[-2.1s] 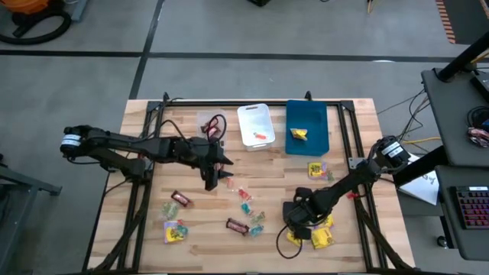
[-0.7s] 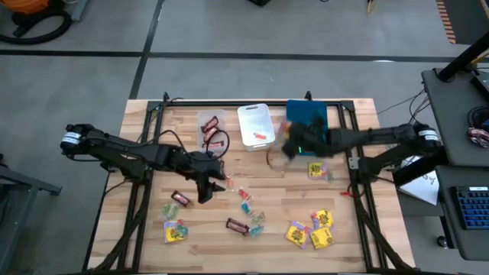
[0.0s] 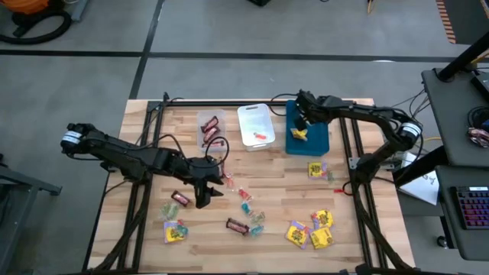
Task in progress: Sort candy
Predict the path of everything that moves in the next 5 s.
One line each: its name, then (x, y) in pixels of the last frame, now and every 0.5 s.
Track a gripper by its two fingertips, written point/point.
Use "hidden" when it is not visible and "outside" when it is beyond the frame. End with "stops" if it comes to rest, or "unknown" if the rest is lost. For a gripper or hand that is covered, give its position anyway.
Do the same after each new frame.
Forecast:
red wrapped candy: (244, 195) (244, 195) (244, 195) (244, 195) (244, 195) (244, 195) (244, 194) (244, 189) (244, 183) (243, 154) (250, 134)
robot's left gripper: (223, 185)/(223, 194) (223, 189)/(222, 199) (230, 196)/(228, 206) (238, 198)/(235, 208) (243, 191)/(241, 201) (245, 188)/(243, 197) (245, 188)/(243, 197) (246, 191)/(244, 198) (245, 194)/(244, 194) (246, 153)/(246, 153) (249, 122)/(249, 122)
robot's right gripper: (313, 114)/(313, 114) (310, 114)/(314, 112) (299, 125)/(302, 123) (291, 159)/(294, 155) (293, 176)/(295, 172) (295, 179)/(297, 175) (294, 179)/(296, 175) (294, 179)/(296, 175) (294, 179)/(296, 176) (293, 178)/(295, 174) (293, 175)/(295, 172)

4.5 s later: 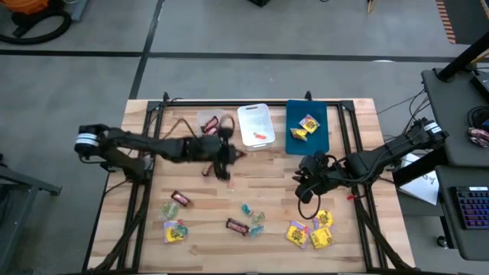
red wrapped candy: (243, 154) (250, 134) (254, 123) stops
robot's left gripper: (246, 153)/(246, 153) (249, 122)/(249, 122) (252, 123)/(252, 123) (252, 120)/(253, 124) (250, 131)/(251, 137) (238, 154)/(238, 161) (226, 151)/(227, 158) (225, 152)/(226, 158) (225, 152)/(226, 158) (225, 152)/(226, 158) (230, 158)/(230, 164)
robot's right gripper: (293, 178)/(295, 174) (293, 175)/(295, 172) (293, 175)/(295, 172) (293, 175)/(295, 171) (296, 194)/(298, 192) (319, 223)/(320, 221) (322, 219)/(325, 216) (316, 223)/(326, 216) (313, 218)/(319, 214) (312, 210)/(314, 209) (297, 177)/(299, 175)

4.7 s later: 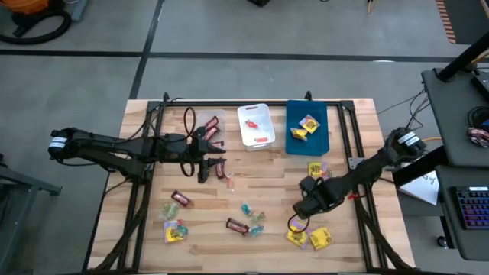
brown chocolate bar: (238, 227) (238, 227) (238, 227) (238, 227) (238, 227) (238, 227) (238, 227) (238, 227) (238, 226) (231, 205) (221, 171)
robot's left gripper: (225, 152)/(226, 159) (231, 161)/(232, 168) (230, 170)/(231, 176) (228, 179)/(228, 185) (223, 190)/(222, 197) (225, 209)/(223, 215) (231, 215)/(229, 225) (237, 217)/(233, 231) (236, 220)/(234, 229) (235, 224)/(233, 229) (220, 178)/(221, 183)
robot's right gripper: (309, 201)/(311, 200) (294, 157)/(296, 155) (302, 123)/(304, 122) (298, 113)/(300, 112) (295, 116)/(302, 112) (283, 137)/(290, 131) (282, 184)/(286, 175) (285, 192)/(288, 182) stops

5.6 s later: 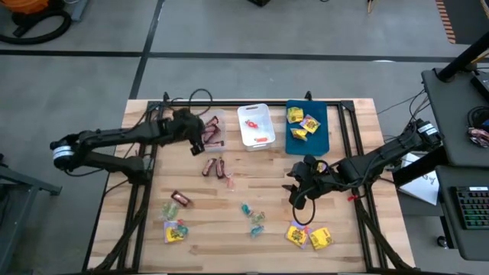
brown chocolate bar: (208, 129) (210, 132) (211, 135) stops
green wrapped candy: (258, 218) (258, 218) (258, 218) (258, 218) (258, 217) (257, 217) (257, 216) hidden hidden (255, 129) (255, 129)
robot's left gripper: (202, 128)/(204, 132) (202, 126)/(205, 134) (211, 135)/(214, 142) (221, 162)/(222, 171) (218, 177)/(220, 186) (218, 178)/(220, 188) (218, 181)/(219, 190) (210, 200)/(211, 209) (201, 217)/(201, 225) (199, 219)/(199, 227) (195, 225)/(194, 233)
robot's right gripper: (283, 186)/(287, 176) (283, 186)/(287, 176) (278, 195)/(280, 185) (267, 214)/(267, 203) (260, 220)/(259, 210) (260, 219)/(259, 212) (260, 216)/(260, 216) (258, 197)/(258, 196) (258, 135)/(259, 135) (257, 128)/(260, 124) (254, 138)/(257, 132)

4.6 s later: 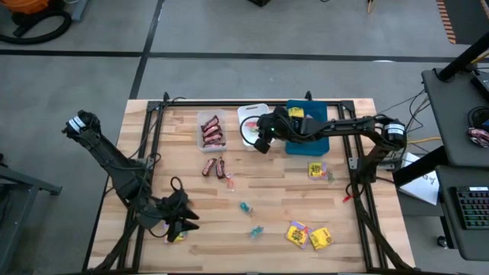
teal wrapped candy: hidden hidden hidden (182, 229) hidden hidden (213, 209) (230, 200) (235, 198) (237, 194) (239, 189)
robot's left gripper: (199, 219)/(199, 227) (191, 228)/(191, 236) (181, 228)/(180, 236) (178, 226)/(177, 235) (178, 226)/(178, 230) (184, 230)/(184, 230) (210, 206)/(210, 206) (228, 199)/(228, 199) (231, 196)/(231, 196) stops
robot's right gripper: (257, 129)/(260, 123) (254, 141)/(256, 135) (251, 158)/(253, 151) (251, 160)/(253, 153) (252, 162)/(253, 155) (253, 166)/(255, 159) (252, 202)/(251, 193) (243, 211)/(242, 202) (233, 203)/(232, 194) (233, 198)/(233, 196) (236, 190)/(236, 190)

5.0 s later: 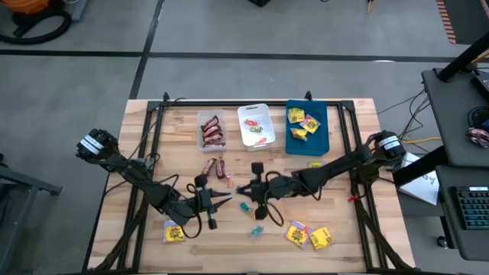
teal wrapped candy: (239, 189) hidden hidden (252, 133) stops
brown chocolate bar: (181, 199) hidden hidden hidden hidden hidden hidden hidden (215, 200) stops
robot's left gripper: (231, 195)/(231, 197) (222, 187)/(224, 191) (206, 197)/(207, 200) (190, 198)/(190, 203) (186, 197)/(185, 207) (186, 198)/(184, 206) (188, 199)/(187, 203) (192, 198)/(192, 202) (205, 194)/(204, 198) (214, 195)/(215, 206) (216, 193)/(217, 205)
robot's right gripper: (236, 190)/(236, 190) (250, 130)/(250, 130) (255, 118)/(256, 118) (253, 121)/(257, 116) (249, 135)/(251, 130) (248, 143)/(250, 137) (249, 146)/(251, 140) (261, 155)/(262, 148) (268, 181)/(268, 173) (270, 187)/(270, 179) (270, 187)/(270, 179)

